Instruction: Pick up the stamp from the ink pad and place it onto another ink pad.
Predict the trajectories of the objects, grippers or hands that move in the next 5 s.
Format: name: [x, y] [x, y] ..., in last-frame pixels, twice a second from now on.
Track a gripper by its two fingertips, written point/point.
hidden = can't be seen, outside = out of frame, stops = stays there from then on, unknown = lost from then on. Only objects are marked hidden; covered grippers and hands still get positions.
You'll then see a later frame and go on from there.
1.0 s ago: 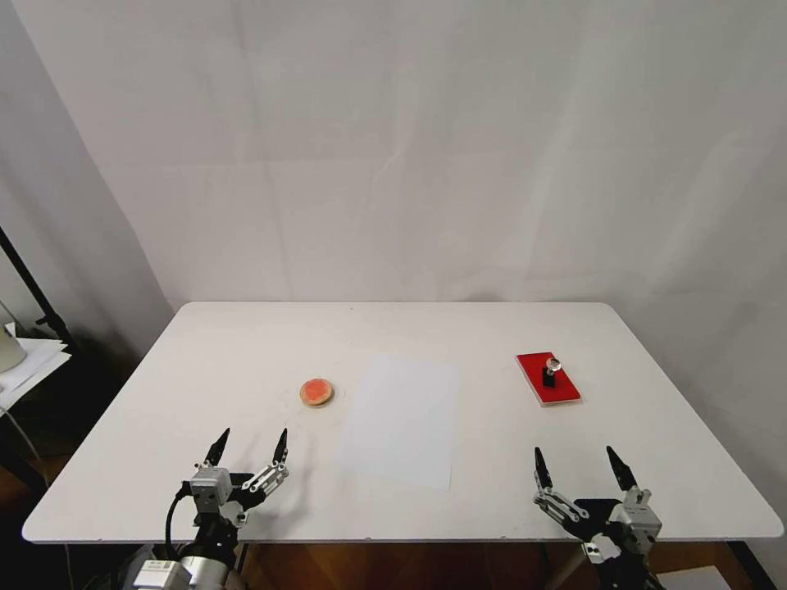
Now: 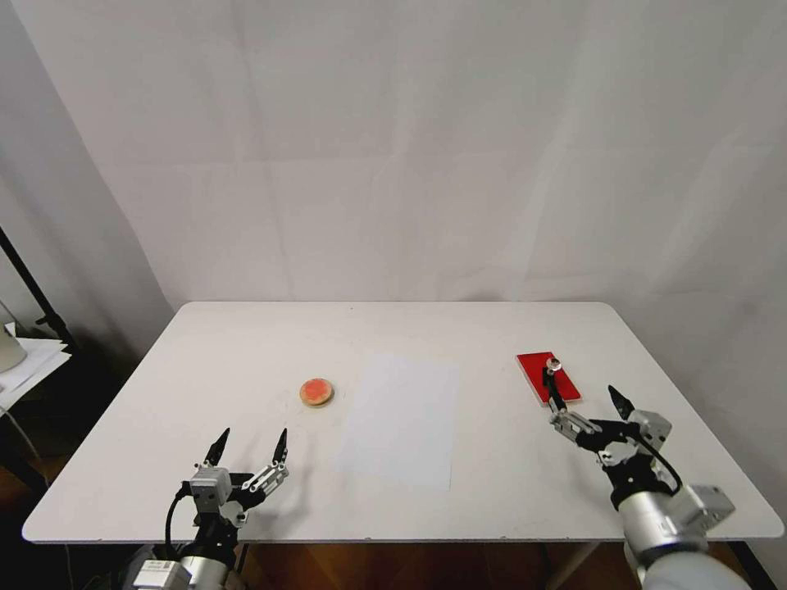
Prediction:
black stamp with silver top: [551, 372] [551, 372] [551, 372] [551, 372] [548, 374] [510, 365] [413, 364] [411, 382] [369, 347] [317, 369] [311, 380]
robot's right gripper: [610, 385]/[553, 379] [590, 367]/[541, 361] [580, 365]/[534, 360] [564, 365]/[541, 362] [549, 366]/[545, 366] [526, 328]/[521, 329] [413, 353]/[410, 355] [410, 376]/[406, 377] [362, 337]/[359, 339] [313, 362]/[309, 365] [304, 371]/[301, 374]

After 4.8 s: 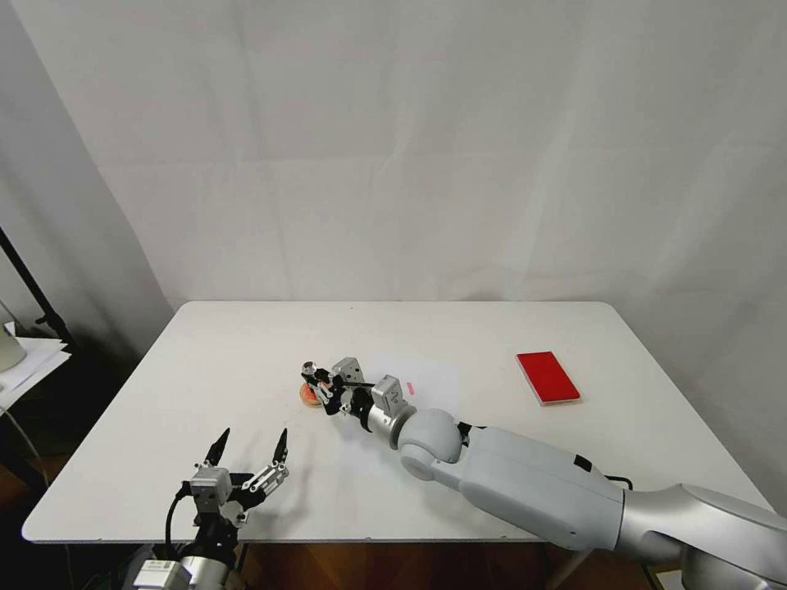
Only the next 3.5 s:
robot's right gripper: [308, 367]/[304, 370] [306, 374]/[303, 377] [311, 370]/[296, 382] [324, 368]/[287, 398] [448, 347]/[405, 381] [593, 389]/[528, 397] [611, 438]/[545, 436] [604, 439]/[539, 439]

